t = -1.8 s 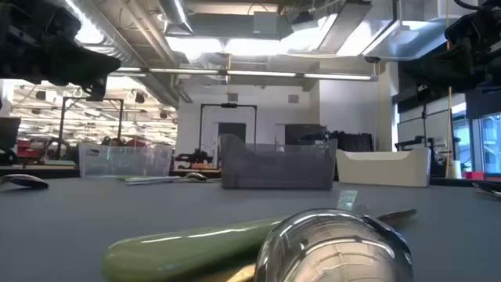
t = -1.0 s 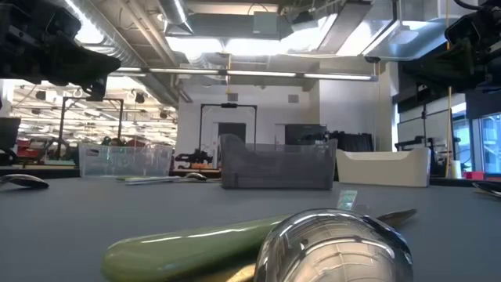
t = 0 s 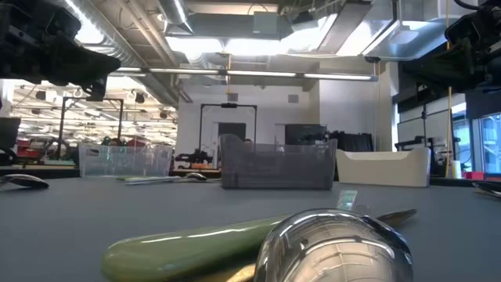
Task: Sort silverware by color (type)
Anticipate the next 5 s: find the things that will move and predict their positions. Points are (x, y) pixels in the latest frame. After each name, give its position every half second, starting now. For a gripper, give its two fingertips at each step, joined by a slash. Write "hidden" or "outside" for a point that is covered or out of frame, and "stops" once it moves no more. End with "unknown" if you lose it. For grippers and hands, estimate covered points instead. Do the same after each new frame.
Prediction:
teal-handled spoon: (338, 231) (338, 231) (338, 231) (338, 231) (338, 231) (337, 230) (333, 227) (329, 224) (316, 192) (297, 140) (288, 107)
green-handled knife: (254, 239) (254, 239) (254, 239) (254, 239) (254, 239) (254, 238) (253, 236) (251, 234) (250, 227) (250, 217) (250, 211)
robot's left gripper: (117, 63)/(117, 63) (122, 66)/(122, 66) (123, 55)/(123, 55) (127, 22)/(127, 22) (159, 29)/(159, 28) (193, 13)/(192, 12) outside outside outside outside outside
robot's right gripper: (407, 67)/(406, 68) (407, 67)/(406, 68) (405, 39)/(404, 39) (374, 57)/(373, 57) (342, 67)/(341, 67) (351, 88)/(346, 90) (374, 143)/(336, 149) (354, 213)/(324, 205) (348, 218)/(341, 217) (340, 151)/(338, 151) (341, 101)/(339, 101)

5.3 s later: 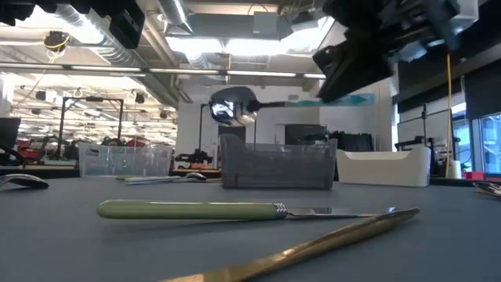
teal-handled spoon: (291, 104) (274, 105) (277, 120) (279, 135) (280, 149) (279, 162) (278, 172) stops
pale-handled spoon: (166, 179) (166, 179) (166, 179) (166, 179) (166, 179) (166, 179) (166, 179) (166, 179) (166, 179) (166, 179) (171, 168)
robot's left gripper: outside outside outside outside outside (189, 36)/(186, 27) (191, 97)/(194, 92) (170, 147)/(176, 146) (161, 173)/(168, 174) (157, 186)/(163, 187) (159, 174)/(161, 175)
robot's right gripper: (322, 100)/(321, 100) (291, 100)/(291, 100) (284, 127)/(284, 127) (289, 134)/(289, 134) (285, 128)/(286, 127) (308, 103)/(300, 105) (392, 86)/(363, 93) (460, 8)/(403, 33) (449, 69)/(397, 77) (418, 75)/(378, 83) (416, 88)/(377, 94)

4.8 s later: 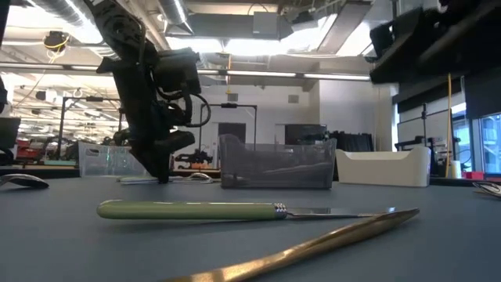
teal-handled spoon: (278, 172) (284, 172) stops
pale-handled spoon: (167, 179) (177, 152) (208, 115) (246, 83) (275, 97) (275, 128) (288, 166) (290, 172) stops
translucent grey bin: (278, 164) (283, 164) (287, 164) stops
robot's left gripper: (158, 183)/(159, 184) (167, 152)/(169, 152) (188, 124)/(190, 123) (239, 89)/(240, 88) (265, 105)/(266, 105) (262, 125)/(264, 126) (256, 82)/(259, 81) (166, 72)/(162, 58) (3, 119)/outside (1, 162)/(10, 160) outside/(2, 185)
robot's right gripper: (416, 78)/(376, 86) (416, 88)/(378, 96) (415, 91)/(378, 98) (403, 92)/(371, 98) (404, 92)/(371, 98) (408, 101)/(375, 105) (407, 101)/(375, 106) (407, 98)/(375, 104) (398, 99)/(369, 103) (391, 100)/(364, 101) (387, 99)/(362, 100)

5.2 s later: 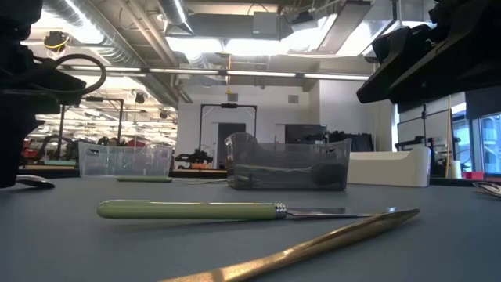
teal-handled spoon: (13, 184) (21, 184) (22, 184) (29, 182) (37, 179) (37, 186) (37, 186) (39, 186) (53, 183) (75, 151) (98, 112)
robot's left gripper: (2, 181)/(10, 185) (18, 182)/(27, 185) (24, 194)/(28, 196) (37, 193)/(37, 194) (74, 159)/(74, 159) (131, 101)/(131, 99) (103, 129)/(104, 128) (51, 183)/(57, 182) (78, 188)/(80, 189) (102, 174)/(102, 174) (160, 108)/(160, 108)

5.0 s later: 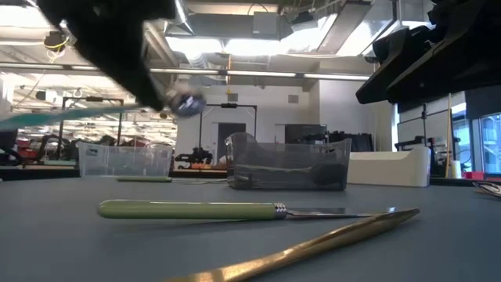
teal-handled spoon: (98, 112) (211, 61) (278, 68) (286, 101) (278, 139) (282, 167) stops
grey-handled spoon: (495, 190) (495, 190) (495, 190) (495, 190) (495, 190) (495, 190) (495, 190) (495, 190) (490, 186) (481, 180) (452, 138)
robot's left gripper: (160, 108)/(160, 108) (253, 42)/(253, 42) (304, 49)/(304, 49) (298, 101)/(298, 102) (294, 107)/(293, 110) (278, 55)/(280, 57) (226, 65)/(223, 60) (200, 90)/(196, 84) (207, 91)/(204, 85) (211, 88)/(208, 82) (211, 87)/(208, 82)
robot's right gripper: (384, 99)/(361, 101) (372, 102)/(352, 104) (373, 102)/(353, 104) (374, 102)/(353, 104) (369, 101)/(349, 103) (367, 43)/(350, 54) outside/(492, 135) outside outside outside (446, 143)/(445, 143)

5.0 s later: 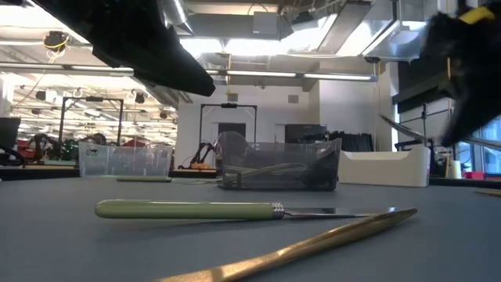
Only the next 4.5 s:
grey-handled spoon: (452, 138) (333, 78) (302, 103) (285, 129) (282, 147) (278, 168) stops
green-handled knife: (248, 211) (248, 211) (248, 211) (248, 211) (248, 211) (248, 211) (248, 211) (247, 212) (261, 210) (278, 207)
robot's left gripper: (211, 87)/(208, 82) (211, 86)/(208, 81) (213, 83)/(211, 77) (214, 83)/(211, 76) (214, 81)/(212, 75) (228, 88)/(228, 79) (241, 72)/(237, 49) (250, 168)/(246, 164) (231, 207)/(231, 215) (227, 213)/(226, 216)
robot's right gripper: (446, 143)/(445, 143) (312, 71)/(312, 71) (272, 83)/(272, 83) (273, 124)/(273, 124) (273, 123)/(275, 123) (321, 58)/(317, 64) (406, 63)/(383, 75) (427, 62)/(400, 76) (422, 52)/(397, 69) (425, 48)/(399, 68)

